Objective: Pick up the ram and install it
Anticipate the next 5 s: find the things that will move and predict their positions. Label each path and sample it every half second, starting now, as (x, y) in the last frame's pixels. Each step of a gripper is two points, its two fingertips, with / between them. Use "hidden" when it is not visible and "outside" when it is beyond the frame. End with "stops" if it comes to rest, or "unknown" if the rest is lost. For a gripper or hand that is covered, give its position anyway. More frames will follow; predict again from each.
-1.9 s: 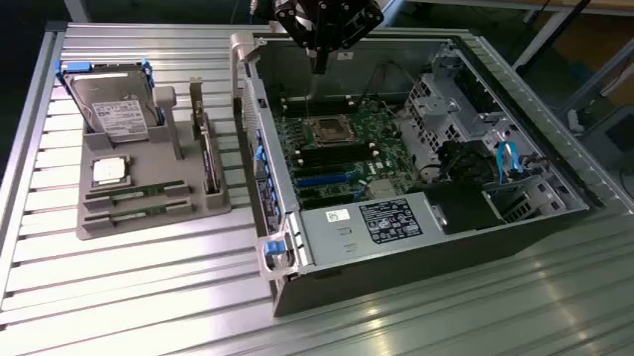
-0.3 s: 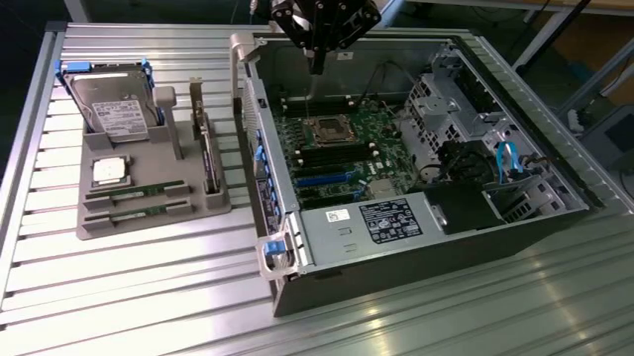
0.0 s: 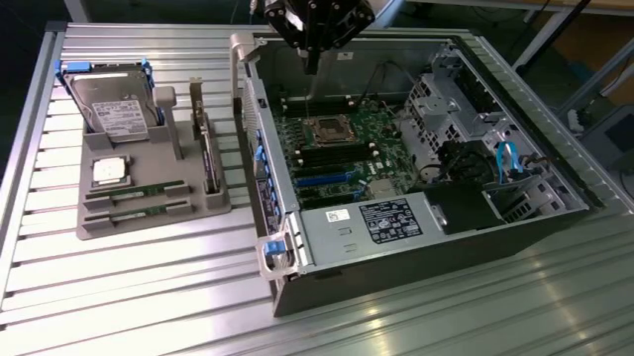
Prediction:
black robot gripper: (308, 73)/(314, 73) (300, 74)/(306, 74) (293, 74)/(299, 74) (287, 74)/(293, 74) (277, 74)/(283, 74) (270, 75)/(276, 75) (261, 75)/(267, 75) (249, 76)/(255, 76) (237, 77)/(242, 77) (224, 77)/(230, 77) (211, 78)/(217, 78)

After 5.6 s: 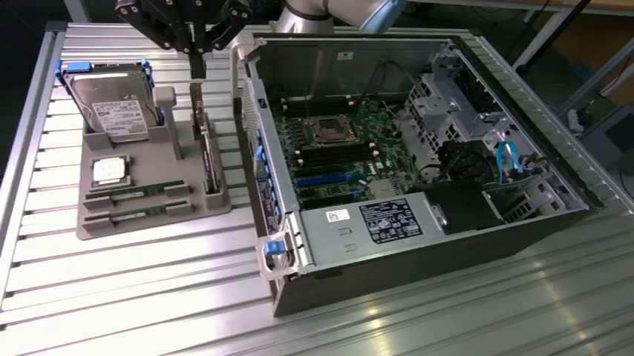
black robot gripper: (196, 78)/(202, 78) (182, 78)/(188, 78) (168, 79)/(174, 79) (153, 79)/(159, 79) (141, 80)/(147, 80) (128, 80)/(134, 80) (114, 81)/(120, 81) (105, 81)/(111, 81) (100, 82)/(106, 82) stops

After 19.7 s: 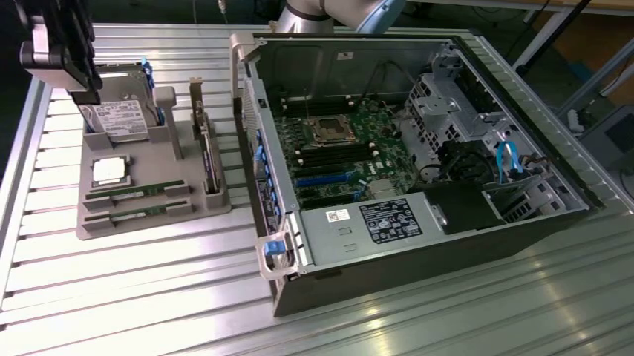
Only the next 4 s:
black robot gripper: (88, 104)/(89, 100) (90, 107)/(91, 103) (92, 112)/(93, 108) (96, 120)/(97, 116) (99, 125)/(100, 122) (102, 131)/(103, 127) (105, 136)/(106, 133) (107, 141)/(108, 137) (110, 146)/(111, 142)

